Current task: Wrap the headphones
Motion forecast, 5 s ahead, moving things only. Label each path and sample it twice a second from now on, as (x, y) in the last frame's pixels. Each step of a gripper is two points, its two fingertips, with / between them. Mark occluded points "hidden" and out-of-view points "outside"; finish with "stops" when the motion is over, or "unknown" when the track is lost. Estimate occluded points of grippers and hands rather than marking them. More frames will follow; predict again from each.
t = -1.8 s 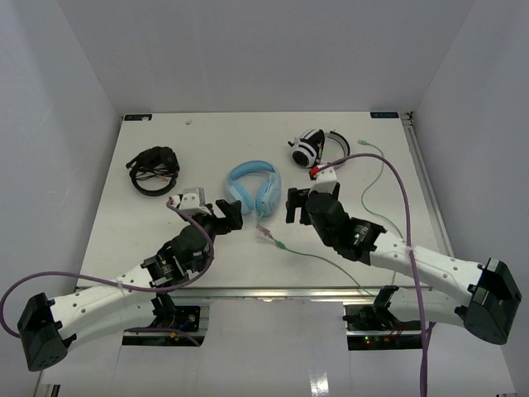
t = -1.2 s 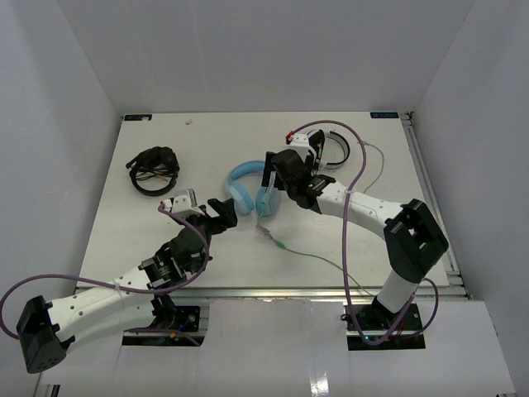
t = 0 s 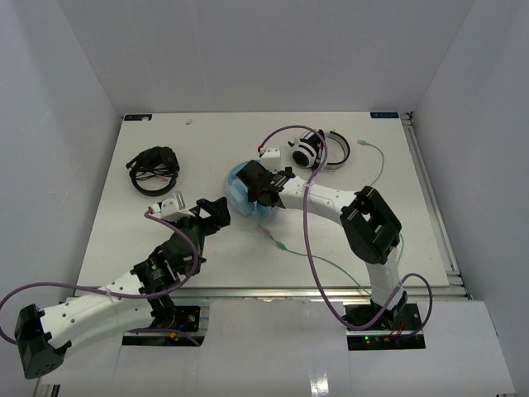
light blue headphones with green cable: (252, 189) (251, 191) (268, 203) (282, 223) (284, 227) (282, 228) (282, 230) (282, 232) (268, 218) (246, 201) (228, 191)
robot's left gripper: (199, 205)/(224, 197) (202, 204)/(227, 198) (211, 203)/(238, 200) (236, 201)/(263, 205) (240, 207)/(262, 213) (244, 213)/(260, 218) (245, 214)/(260, 219) (247, 216)/(252, 218) (236, 208)/(241, 208) (202, 194)/(207, 193) (185, 187)/(190, 186)
robot's right gripper: (260, 193)/(285, 192) (268, 194)/(280, 193) (291, 198)/(302, 194) (303, 216)/(314, 211) (301, 219)/(312, 214) (300, 220)/(310, 214) (299, 222)/(309, 216) (299, 224)/(310, 218) (288, 221)/(310, 209) (276, 195)/(300, 178) (279, 226)/(294, 201)

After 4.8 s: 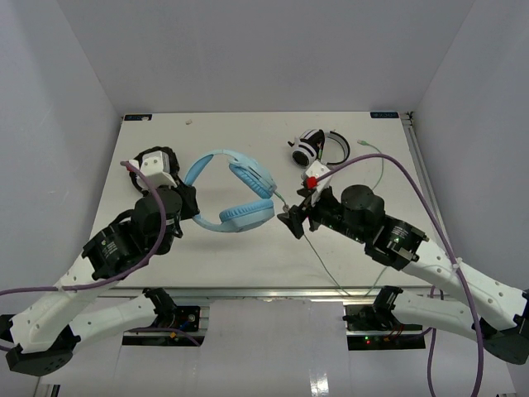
light blue headphones with green cable: (232, 191) (223, 189) (211, 189) (197, 190) (187, 189) (178, 186) (189, 195) (228, 225) (269, 262) (273, 265) (271, 243)
robot's left gripper: (189, 188)/(194, 187) (179, 183)/(183, 182) (167, 184)/(171, 183) (160, 186)/(164, 185) (152, 186)/(155, 185) (145, 186)/(149, 184) (145, 188)/(148, 187) (210, 201)/(212, 202) (253, 232)/(256, 235) (249, 240)/(252, 242) (236, 231)/(240, 232)
robot's right gripper: (278, 215)/(296, 193) (275, 237)/(287, 210) (268, 243)/(275, 221) (261, 247)/(266, 229) (264, 251)/(267, 237) (264, 255)/(267, 242) (264, 247)/(264, 247) (262, 242)/(262, 242) (253, 224)/(253, 224) (270, 194)/(270, 194) (278, 204)/(278, 204)

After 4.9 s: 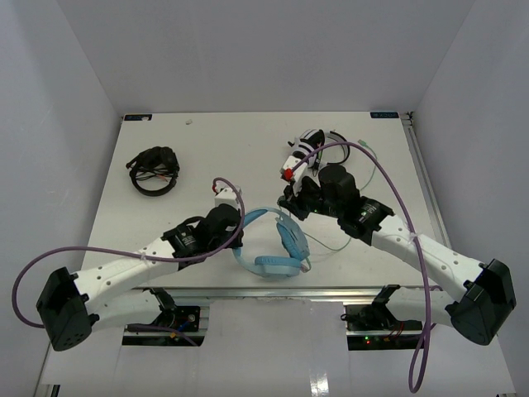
light blue headphones with green cable: (273, 245) (266, 236) (259, 230) (253, 225) (249, 218) (244, 209) (242, 201) (242, 194) (243, 190) stops
robot's left gripper: (238, 232)/(242, 232) (228, 227)/(232, 227) (219, 224)/(223, 223) (212, 223)/(216, 223) (210, 220)/(214, 219) (207, 215)/(211, 213) (204, 212)/(208, 210) (204, 209)/(208, 207) (206, 207)/(209, 204) (209, 210)/(212, 207) (209, 211)/(212, 208)
robot's right gripper: (277, 202)/(277, 202) (272, 213)/(272, 213) (260, 222)/(260, 221) (252, 227)/(252, 225) (250, 237)/(250, 236) (245, 244)/(245, 242) (244, 243)/(244, 243) (244, 235)/(244, 234) (250, 236)/(251, 233) stops

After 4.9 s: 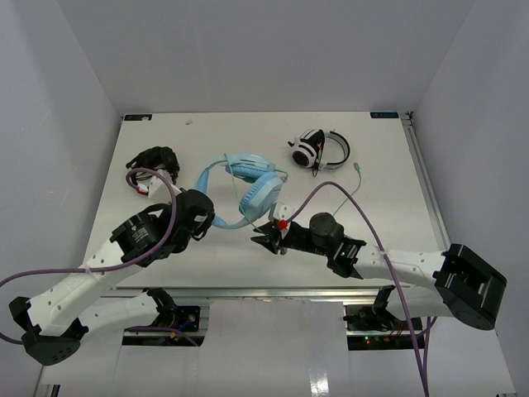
light blue headphones with green cable: (241, 189) (240, 190) (238, 191) (247, 204) (263, 233) (264, 245) (257, 238) (250, 231) (250, 221) (252, 216) (260, 209)
robot's left gripper: (208, 211)/(212, 208) (209, 212)/(212, 209) (208, 213)/(211, 209) (214, 214)/(217, 212) (231, 219)/(234, 221) (232, 225)/(236, 227) (224, 223)/(228, 225) (211, 215)/(215, 216) (205, 211)/(209, 211) (209, 208)/(213, 208) (220, 206)/(224, 205)
robot's right gripper: (251, 237)/(253, 230) (251, 235)/(253, 228) (255, 231)/(256, 226) (264, 217)/(264, 217) (265, 202)/(265, 202) (272, 194)/(273, 192) (278, 191)/(278, 191) (277, 199)/(277, 199) (271, 202)/(271, 202) (265, 196)/(265, 196) (258, 212)/(258, 211)

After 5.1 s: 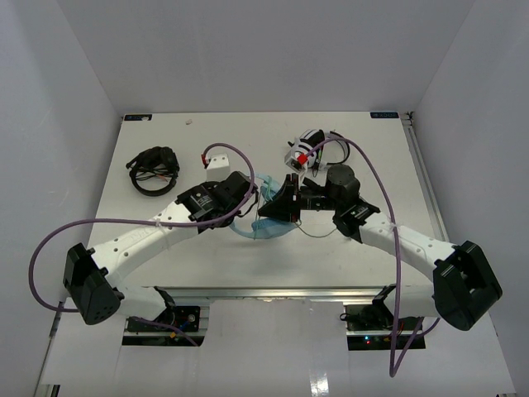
light blue headphones with green cable: (261, 208) (253, 194) (251, 183) (248, 174) (247, 175) (246, 173) (244, 175) (244, 188) (268, 229) (254, 228) (252, 223)
robot's left gripper: (221, 205)/(225, 204) (218, 198)/(221, 197) (216, 197)/(220, 195) (212, 192)/(215, 190) (210, 195)/(213, 193) (209, 194)/(212, 191) (207, 195)/(210, 192) (205, 200)/(209, 198) (236, 211)/(239, 212) (222, 211)/(225, 212) (215, 207)/(219, 209)
robot's right gripper: (257, 212)/(258, 212) (252, 220)/(252, 219) (247, 225)/(247, 224) (250, 224)/(250, 224) (255, 229)/(256, 227) (259, 235)/(260, 233) (260, 243)/(261, 241) (262, 236)/(262, 236) (258, 219)/(258, 219) (269, 203)/(269, 203) (275, 197)/(275, 197)

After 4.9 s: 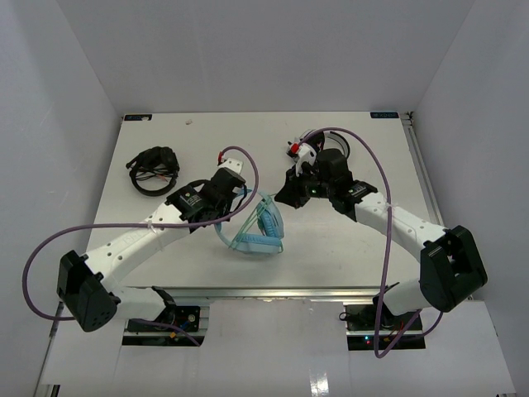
light blue headphones with green cable: (252, 223) (253, 220) (259, 218) (262, 218) (258, 214) (254, 207) (255, 183) (249, 200) (250, 214) (257, 207) (262, 196)
robot's left gripper: (215, 207)/(219, 208) (214, 206)/(218, 207) (219, 210)/(223, 210) (222, 209)/(225, 209) (218, 208)/(221, 208) (218, 207)/(221, 207) (214, 179)/(218, 179) (210, 196)/(213, 196) (212, 214)/(216, 214) (220, 210)/(223, 209) (225, 193)/(229, 192)
robot's right gripper: (275, 197)/(275, 197) (275, 195)/(275, 195) (276, 190)/(277, 190) (277, 187)/(277, 187) (272, 190)/(272, 190) (275, 189)/(278, 188) (295, 188)/(303, 185) (297, 199)/(306, 197) (281, 186)/(291, 186) (278, 199)/(287, 198) (289, 231)/(297, 227)

